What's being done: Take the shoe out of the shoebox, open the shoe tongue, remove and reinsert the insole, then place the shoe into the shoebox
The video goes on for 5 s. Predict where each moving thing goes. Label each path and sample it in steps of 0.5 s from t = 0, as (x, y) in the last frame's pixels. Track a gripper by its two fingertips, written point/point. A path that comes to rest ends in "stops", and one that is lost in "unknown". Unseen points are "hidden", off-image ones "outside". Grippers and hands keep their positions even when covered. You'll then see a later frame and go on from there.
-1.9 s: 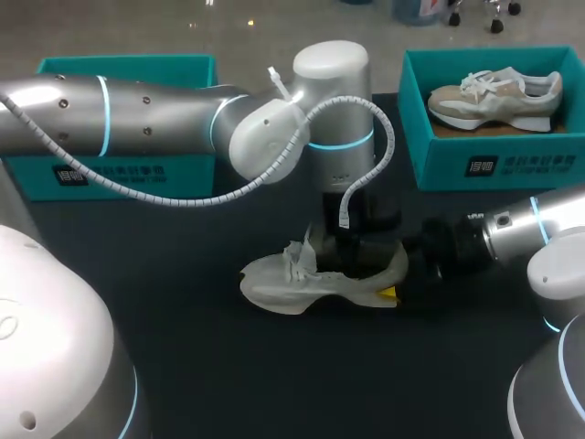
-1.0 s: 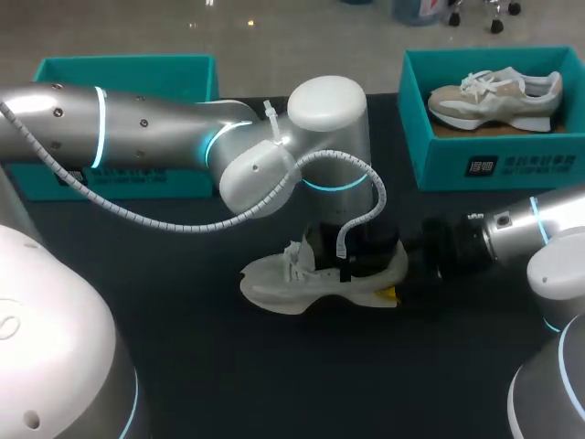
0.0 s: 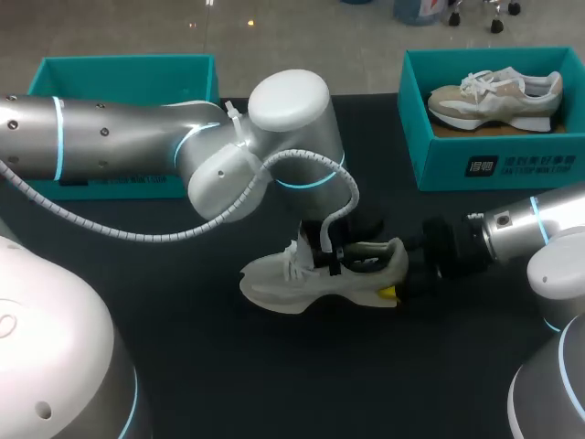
blue and black insole: (327, 275) (327, 267) (332, 257) (340, 255) (342, 257) (345, 254) (352, 245) (361, 233) (373, 219) (374, 217) (378, 210)
left gripper: (348, 280)/(348, 268) (347, 264)/(348, 256) (352, 247)/(354, 241) (363, 245)/(364, 233) (367, 256)/(365, 236) (366, 253)/(363, 238) (371, 237)/(369, 229) (378, 219)/(377, 215) (392, 200)/(390, 196) (391, 198)/(389, 195) (396, 193)/(394, 188)

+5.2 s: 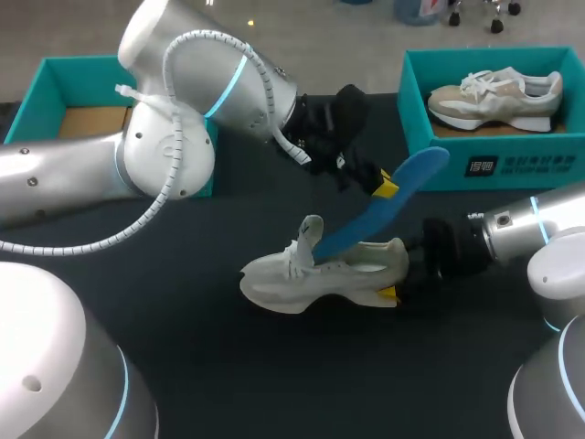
blue and black insole: (379, 207) (398, 172) (394, 163) (384, 159) (372, 160) (365, 165) stops
left gripper: (399, 190)/(396, 185) (405, 150)/(403, 145) (392, 132)/(390, 130) (373, 120)/(371, 121) (358, 117)/(356, 120) (352, 123)/(350, 126) stops
right gripper: (378, 293)/(378, 259) (378, 293)/(378, 259) (378, 293)/(378, 259) (378, 293)/(378, 259) (378, 293)/(378, 259) (378, 293)/(378, 259) (378, 291)/(378, 257) (378, 286)/(378, 251) (381, 281)/(378, 240) (385, 275)/(379, 231) (386, 268)/(377, 227)

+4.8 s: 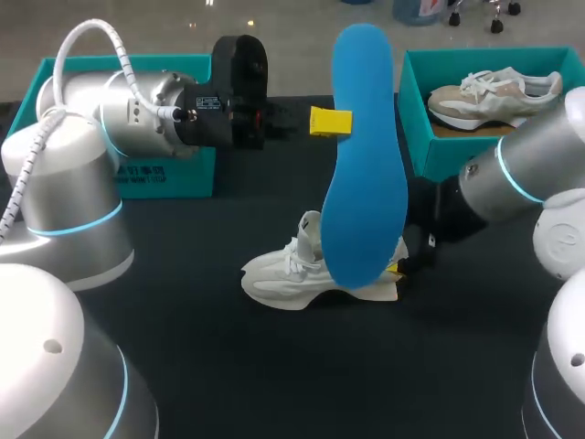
white sneaker: (324, 272) (324, 272) (324, 272) (324, 272) (324, 272) (324, 272) (324, 272) (324, 272) (324, 273) (327, 262) (331, 247)
right gripper: (385, 271)/(378, 229) (386, 265)/(376, 225) (384, 265)/(375, 224) (383, 265)/(374, 224) (381, 262)/(372, 221) (369, 250)/(364, 212) (355, 257)/(353, 222) (349, 263)/(349, 232) (350, 255)/(350, 247) (352, 247)/(355, 240) (356, 243)/(360, 238)

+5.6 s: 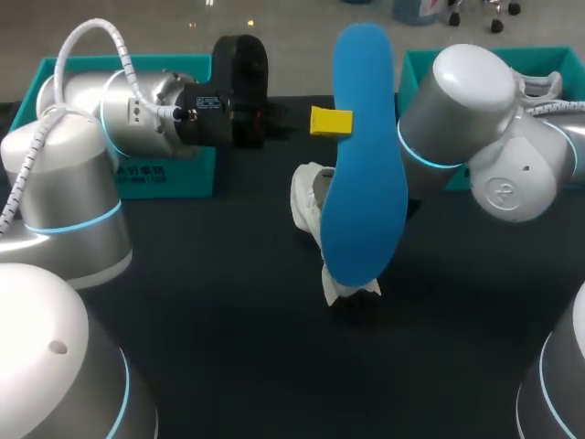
blue and black insole: (365, 165) (365, 165) (365, 165) (365, 165) (365, 165) (365, 165) (365, 165) (365, 165) (363, 164) (354, 160) (345, 157)
left gripper: (352, 123)/(350, 126) (352, 123)/(350, 126) (352, 123)/(350, 126) (352, 123)/(350, 126) (352, 123)/(350, 126) (352, 123)/(350, 126) (352, 123)/(350, 126) (352, 123)/(350, 126) (350, 124)/(348, 127) (342, 133)/(340, 132) (333, 142)/(332, 137)
right gripper: (360, 238)/(367, 235) (361, 243)/(368, 241) (362, 249)/(369, 246) (374, 246)/(373, 232) (385, 244)/(377, 218) (399, 235)/(384, 200) (417, 197)/(404, 165) (427, 180)/(419, 146) (431, 177)/(429, 139) stops

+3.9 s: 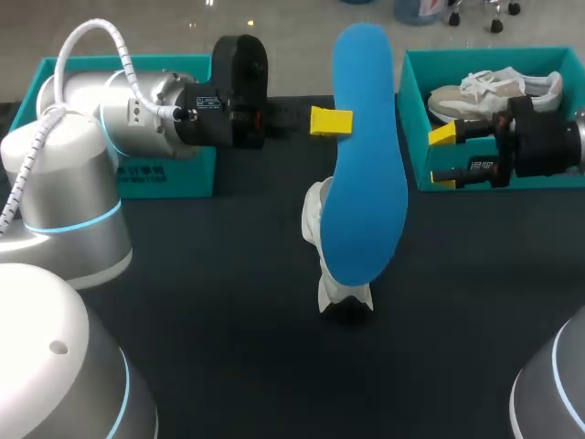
blue and black insole: (365, 165) (356, 161) (346, 158) (342, 156) (346, 159) (350, 162) (355, 166) (360, 171) (365, 174) (368, 170) (373, 171)
left gripper: (352, 123)/(350, 126) (344, 131)/(342, 131) (335, 140)/(333, 136) (331, 149)/(330, 143) (334, 157)/(336, 151) (338, 165)/(341, 160) (344, 174)/(348, 169) (351, 182)/(355, 178) (358, 188)/(361, 184) (364, 185)/(368, 182) (367, 191)/(373, 180)
right gripper: (431, 177)/(429, 139) (431, 177)/(429, 139) (431, 177)/(429, 138) (431, 177)/(430, 138) (431, 177)/(430, 138) (429, 176)/(427, 138) (419, 174)/(415, 138) (408, 171)/(403, 137) (397, 168)/(392, 138) (386, 164)/(381, 143) (383, 156)/(380, 149)

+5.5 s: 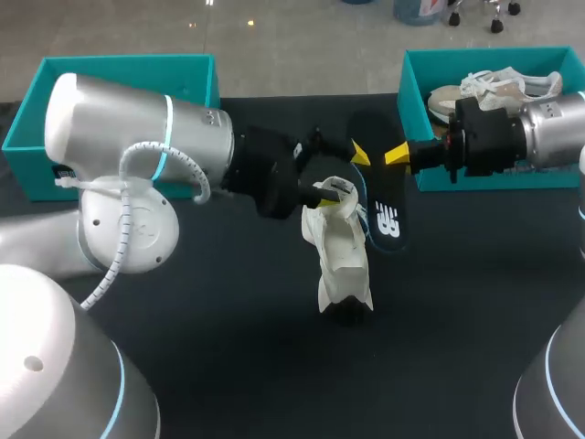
blue and black insole: (378, 179) (375, 192) (374, 198) (376, 202) (376, 202) (376, 202) (378, 200) stops
left gripper: (339, 202)/(370, 164) (317, 190)/(365, 152) (312, 169)/(369, 138) (309, 166)/(372, 147) (307, 166)/(371, 157) (311, 166)/(374, 160) (313, 167)/(376, 160) (314, 168)/(377, 161) (323, 168)/(384, 160) (343, 159)/(405, 146) (335, 155)/(399, 133)
right gripper: (387, 163)/(385, 159) (384, 175)/(382, 171) (383, 182)/(381, 178) stops

